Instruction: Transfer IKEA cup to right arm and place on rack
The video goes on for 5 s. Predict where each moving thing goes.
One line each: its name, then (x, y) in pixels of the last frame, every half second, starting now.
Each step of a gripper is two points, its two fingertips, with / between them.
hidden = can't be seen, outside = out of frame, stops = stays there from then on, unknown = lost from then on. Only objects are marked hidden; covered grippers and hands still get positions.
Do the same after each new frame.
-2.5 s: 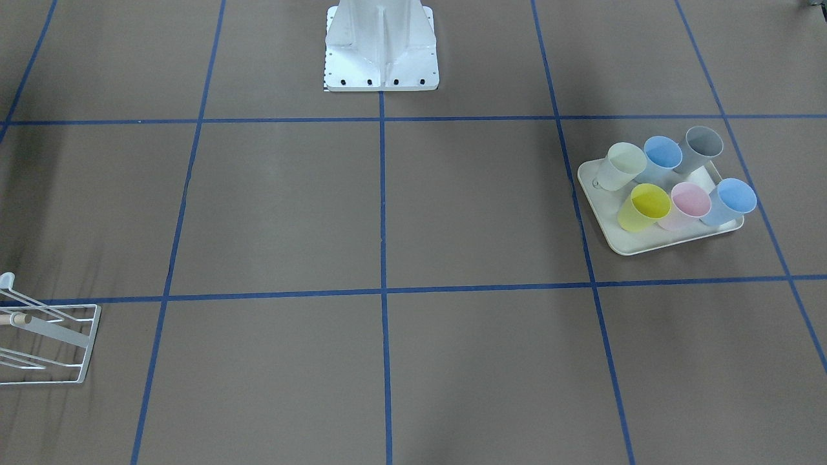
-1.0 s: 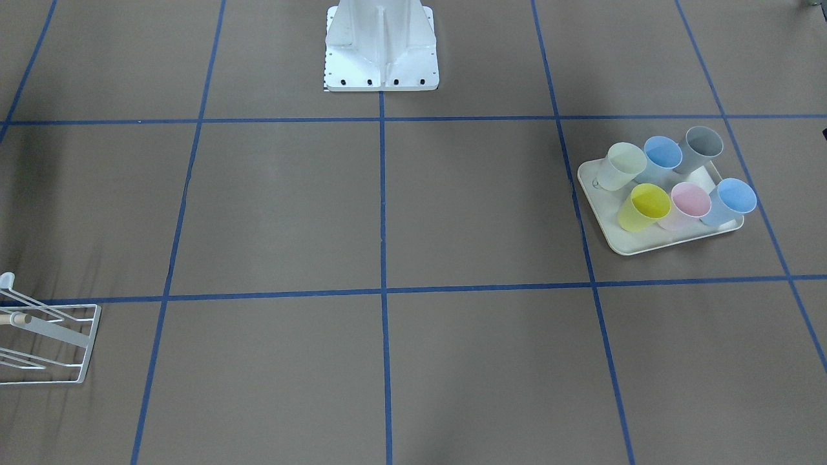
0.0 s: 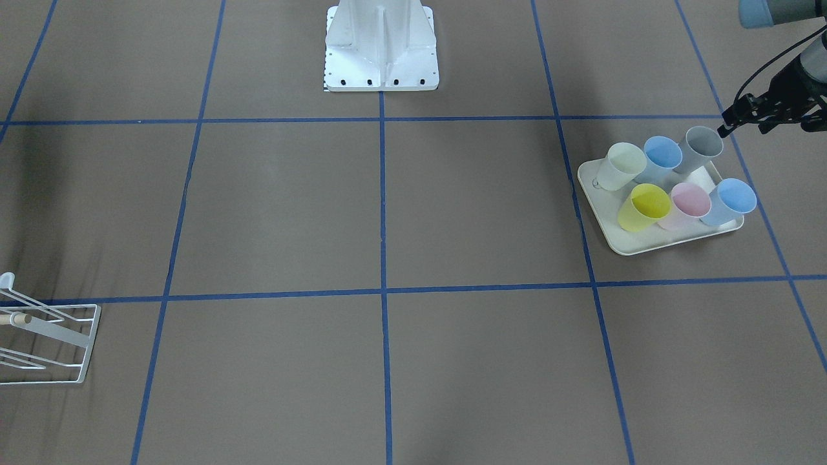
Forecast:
grey plastic cup: (698, 151) (698, 151) (698, 151) (699, 146) (701, 141) (734, 145) (788, 154) (765, 174) (679, 201) (561, 201) (478, 199)
robot's left gripper: (758, 131)/(720, 134) (744, 133)/(707, 135) (736, 139)/(704, 141) (723, 144)/(698, 145) (711, 139)/(710, 139) (762, 122)/(761, 122) outside (809, 165)/(808, 166) (671, 194)/(670, 194) (546, 197)/(546, 198) (477, 185)/(477, 184)
robot's right gripper: outside outside outside outside outside outside outside (71, 236)/(11, 245) (171, 249)/(117, 258) (268, 229)/(233, 241) (308, 185)/(293, 204)

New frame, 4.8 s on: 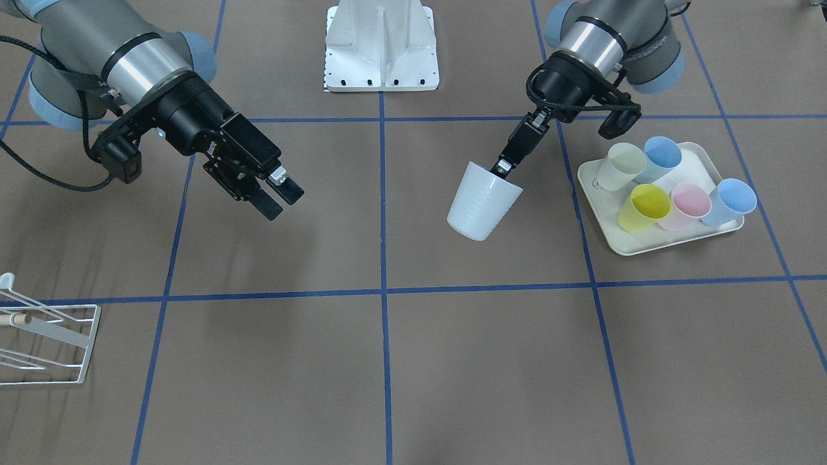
grey plastic cup: (483, 201) (469, 195) (426, 180) (387, 167) (366, 161) (356, 155) (350, 153) (348, 156) hidden hidden hidden
robot's left gripper: (490, 188)/(490, 188) (445, 180)/(446, 180) (404, 166)/(404, 166) (386, 157)/(387, 156) (367, 151)/(367, 151) (356, 144)/(357, 144) (351, 139)/(354, 137) (352, 133)/(364, 122) (370, 145)/(379, 125) (375, 153)/(365, 129) (383, 156)/(361, 138)
robot's right gripper: (298, 200)/(278, 216) (332, 161)/(319, 183) (350, 154)/(335, 176) (353, 161)/(338, 180) (356, 164)/(341, 182) (366, 168)/(350, 186) (367, 184)/(354, 195) (299, 222)/(292, 230) (134, 277)/(131, 284) outside outside

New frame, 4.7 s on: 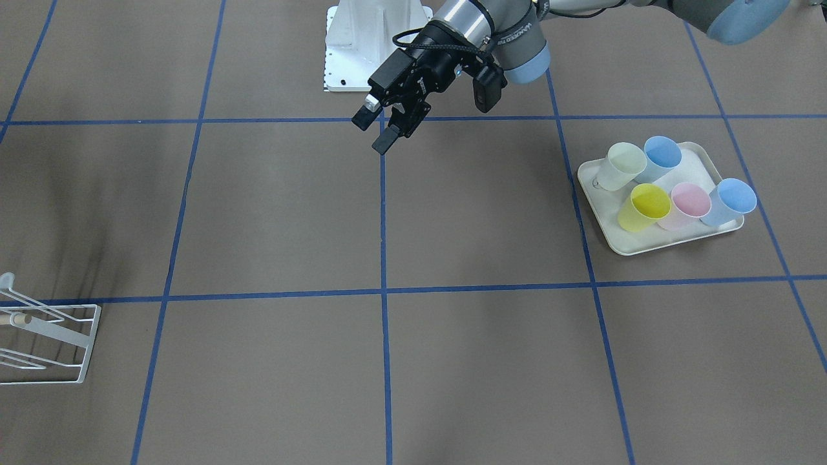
robot's left gripper: (377, 151)/(359, 128) (390, 160)/(367, 143) (401, 163)/(377, 150) (406, 165)/(383, 153) (406, 166)/(383, 154) (406, 167)/(383, 156) (409, 169)/(386, 158) (413, 170)/(391, 159) (417, 166)/(394, 155) (508, 164)/(479, 158) (653, 169)/(615, 168)

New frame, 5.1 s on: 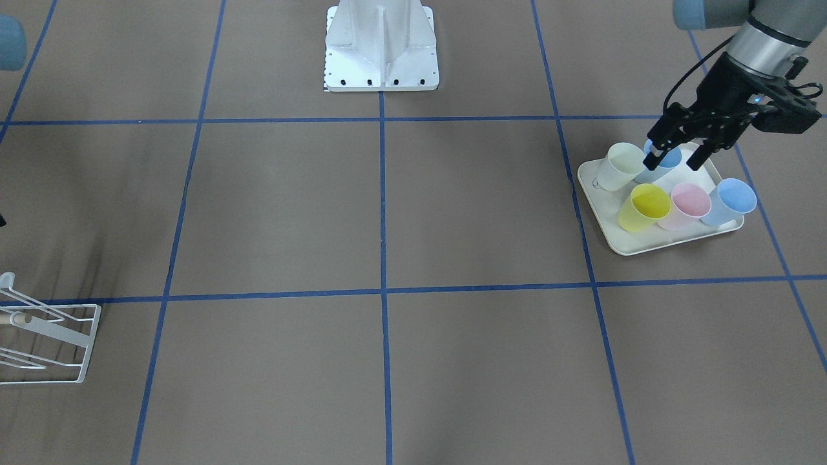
light blue plastic cup: (658, 160) (658, 160) (658, 160) (658, 160) (658, 160) (658, 160) (675, 142) (699, 130) (723, 119) (690, 122) (600, 138)
robot's left gripper: (682, 169)/(642, 168) (741, 167)/(700, 166) (733, 157)/(696, 159) (700, 151)/(666, 152) (680, 151)/(662, 152) (671, 151)/(670, 151) (696, 135)/(695, 135) (740, 107)/(739, 107) (757, 102)/(757, 102) (670, 119)/(670, 119) (526, 130)/(526, 130)
robot's right gripper: outside (101, 204)/(66, 217) (148, 196)/(112, 210) (157, 197)/(122, 211) (162, 198)/(126, 212) (165, 198)/(129, 212) (167, 197)/(131, 212) (170, 194)/(133, 210) (173, 189)/(137, 207) (191, 174)/(161, 195) (216, 158)/(194, 182)

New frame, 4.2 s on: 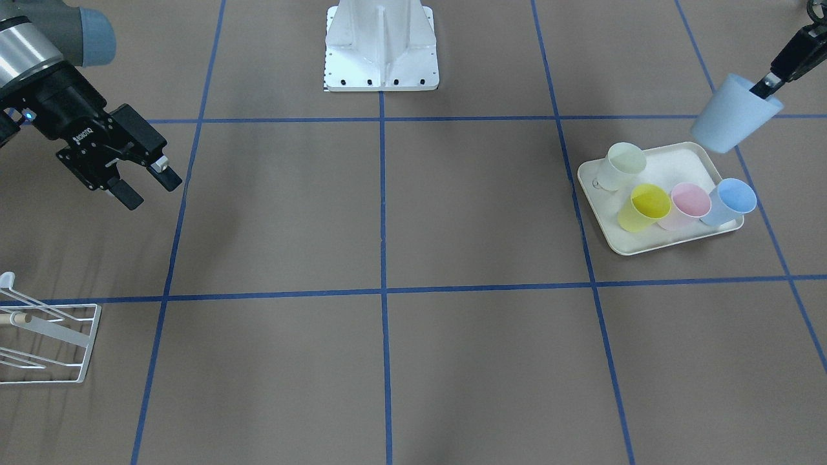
light blue plastic cup: (735, 114) (645, 130) (555, 145) (471, 160) (457, 163) (440, 163) (422, 158) (406, 151) (389, 155) (372, 164) (257, 203)
robot's left gripper: (733, 106)/(733, 106) (593, 126)/(593, 126) (490, 140)/(490, 140) (473, 154)/(474, 154) (462, 157)/(462, 157) (439, 157)/(439, 157) (419, 147)/(420, 147) (401, 141)/(401, 141) (395, 142)/(395, 142) (392, 136)/(402, 130) (398, 131)/(407, 107)
robot's right gripper: (178, 186)/(142, 205) (204, 163)/(179, 186) (231, 160)/(210, 184) (308, 155)/(289, 180) (368, 133)/(351, 160) (388, 134)/(372, 159) (397, 155)/(379, 175) (401, 161)/(383, 179) (404, 163)/(387, 179) (381, 182)/(368, 196) (251, 245)/(240, 260)

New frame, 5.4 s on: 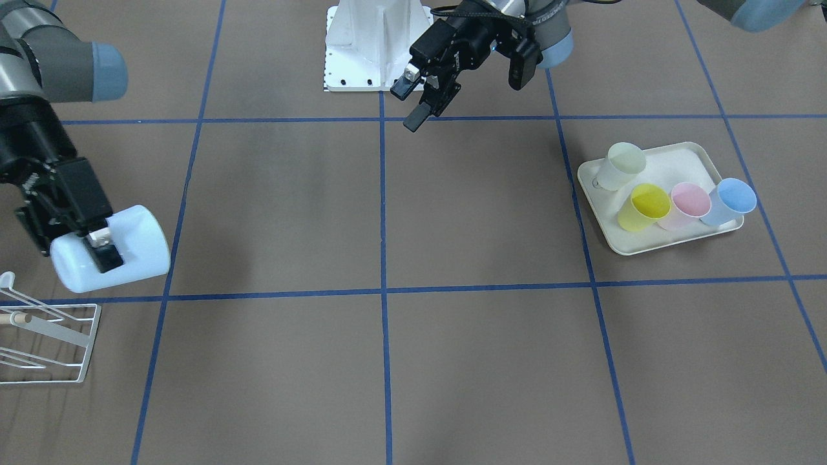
robot's left gripper: (409, 128)/(398, 98) (442, 139)/(411, 118) (467, 146)/(428, 134) (472, 147)/(431, 135) stops
robot's right gripper: (94, 271)/(70, 284) outside outside outside outside outside outside outside outside outside outside

